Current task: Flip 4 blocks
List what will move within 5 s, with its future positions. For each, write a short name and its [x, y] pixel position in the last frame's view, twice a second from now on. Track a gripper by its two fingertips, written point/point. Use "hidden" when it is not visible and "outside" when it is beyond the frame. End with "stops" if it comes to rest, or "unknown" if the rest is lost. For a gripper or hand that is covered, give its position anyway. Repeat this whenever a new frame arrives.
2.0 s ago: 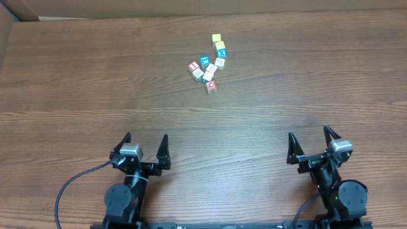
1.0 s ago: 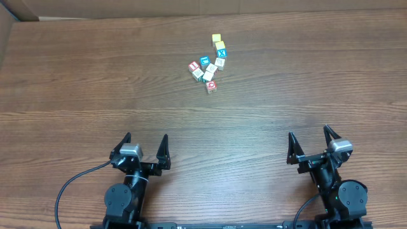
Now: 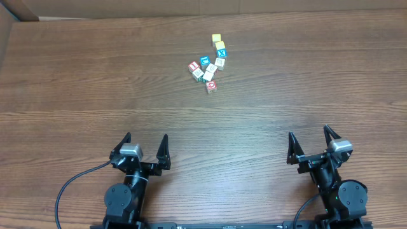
robot's left gripper: [132, 134]/[164, 136] [132, 134]/[164, 136] [132, 134]/[164, 136] [132, 134]/[164, 136] [132, 134]/[164, 136] [132, 134]/[164, 136] [132, 134]/[164, 136] [132, 134]/[164, 136] [135, 134]/[167, 137] [122, 128]/[159, 135] [134, 101]/[172, 110]
robot's right gripper: [291, 133]/[323, 126] [291, 133]/[323, 126] [291, 133]/[323, 126] [291, 133]/[323, 126] [291, 133]/[323, 126] [291, 133]/[323, 126] [291, 133]/[323, 126] [290, 133]/[322, 126] [288, 135]/[318, 130] [302, 123]/[335, 116] [282, 92]/[312, 93]

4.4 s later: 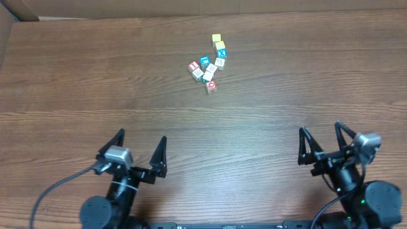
robot's left gripper: [126, 130]/[162, 137] [129, 105]/[168, 114] [165, 99]/[184, 99] [181, 105]/[181, 105] [195, 107]/[195, 107] [140, 102]/[173, 93] [119, 101]/[152, 89] [122, 109]/[154, 97] stops
robot's right gripper: [302, 128]/[334, 122] [288, 97]/[319, 94] [264, 85]/[281, 90] [278, 86]/[278, 86] [274, 87]/[276, 88] [224, 86]/[251, 87] [201, 84]/[225, 81] [202, 88]/[219, 86] [201, 85]/[219, 82] [202, 86]/[216, 83] [206, 87]/[218, 85]

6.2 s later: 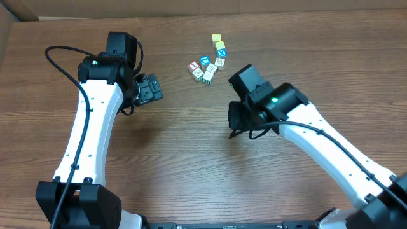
red Q letter block: hidden [226, 142] [215, 151] [215, 151] hidden hidden hidden hidden hidden hidden hidden
robot's right gripper: [233, 122]/[241, 122] [222, 140]/[231, 140] [214, 142]/[240, 141] [206, 151]/[229, 149] [209, 151]/[224, 150] [209, 150]/[221, 149] [211, 151]/[221, 150] [219, 151]/[226, 151] [228, 129]/[235, 129] [227, 130]/[234, 130] [225, 131]/[238, 132]

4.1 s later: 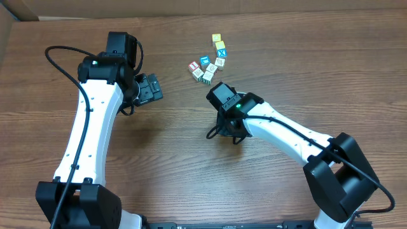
robot's left gripper: [124, 107]/[155, 95] [124, 107]/[155, 95] [124, 107]/[155, 95] [124, 107]/[155, 95] [128, 90]/[156, 79] [184, 80]/[184, 80] [200, 56]/[222, 57] [195, 62]/[212, 64] [184, 63]/[198, 64] [185, 62]/[200, 64] [187, 67]/[202, 69]
robot's right gripper: [228, 129]/[235, 130] [228, 132]/[235, 132] [224, 131]/[239, 132] [223, 91]/[248, 94] [270, 72]/[298, 84] [275, 70]/[302, 83] stops

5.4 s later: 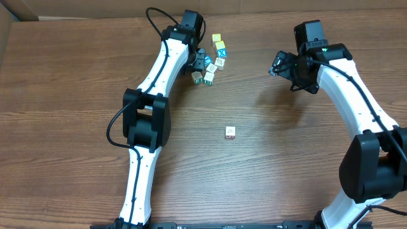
red I letter block: hidden [192, 66] [192, 66] [192, 69] [193, 87] [194, 105] [194, 115] hidden hidden hidden hidden
robot's left gripper: [185, 65]/[199, 65] [185, 61]/[195, 61] [187, 61]/[193, 61] [186, 63]/[192, 63] [167, 63]/[174, 62] [187, 96]/[190, 97] [194, 118]/[197, 118] [207, 128]/[210, 128] [208, 134]/[214, 134] [211, 121]/[218, 121] [200, 139]/[200, 139]

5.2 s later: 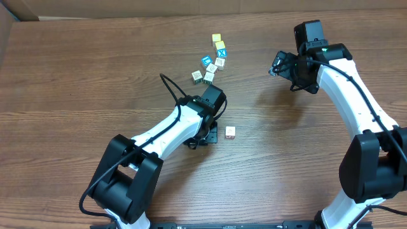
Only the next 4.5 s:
robot's left gripper: [202, 141]/[202, 141] [208, 138]/[208, 138] [208, 146]/[208, 146] [211, 142]/[211, 142] [213, 138]/[213, 138] [213, 133]/[214, 133] [210, 132]/[210, 132] [183, 71]/[205, 69] [184, 61]/[205, 60] [189, 78]/[205, 75]

